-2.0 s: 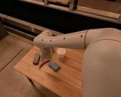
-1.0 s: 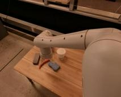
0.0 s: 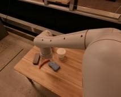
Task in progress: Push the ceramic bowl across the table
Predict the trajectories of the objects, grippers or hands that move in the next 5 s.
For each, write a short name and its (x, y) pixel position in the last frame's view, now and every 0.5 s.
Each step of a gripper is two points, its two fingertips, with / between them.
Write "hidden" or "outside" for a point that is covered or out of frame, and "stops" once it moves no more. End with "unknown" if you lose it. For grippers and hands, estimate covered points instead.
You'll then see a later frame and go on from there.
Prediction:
robot's right gripper: (43, 63)/(55, 62) (43, 63)/(55, 62) (43, 63)/(55, 62) (43, 63)/(55, 62) (43, 63)/(55, 62) (43, 63)/(55, 62) (42, 63)/(54, 62) (44, 65)/(56, 64) (45, 65)/(57, 64) stops

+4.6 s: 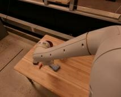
robot's right gripper: (45, 65)/(57, 64) (45, 65)/(57, 64) (45, 63)/(57, 62) (45, 58)/(56, 56) (46, 57)/(56, 56) (47, 56)/(57, 55) (47, 55)/(57, 54) (48, 54)/(58, 51) (43, 55)/(53, 51) (47, 54)/(57, 52) (47, 53)/(56, 51)

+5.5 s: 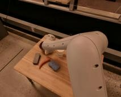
dark ceramic bowl: (46, 47) (46, 47) (45, 46) (45, 46) (45, 46) (45, 46) (45, 45) (45, 44) (46, 43) (44, 43) (43, 42)
robot's right gripper: (46, 54)/(55, 51) (46, 52)/(55, 48) (45, 51)/(53, 48) (45, 51)/(53, 48) (46, 51)/(54, 48) (45, 50)/(53, 46) (44, 50)/(52, 45) (45, 49)/(52, 45) (45, 47)/(52, 43) (43, 46)/(50, 40) (41, 46)/(47, 41)

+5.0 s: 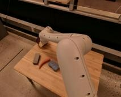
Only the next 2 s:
robot's right gripper: (41, 46)/(47, 41) (42, 46)/(48, 40) (42, 46)/(48, 41) (42, 51)/(49, 46) (41, 50)/(48, 45)

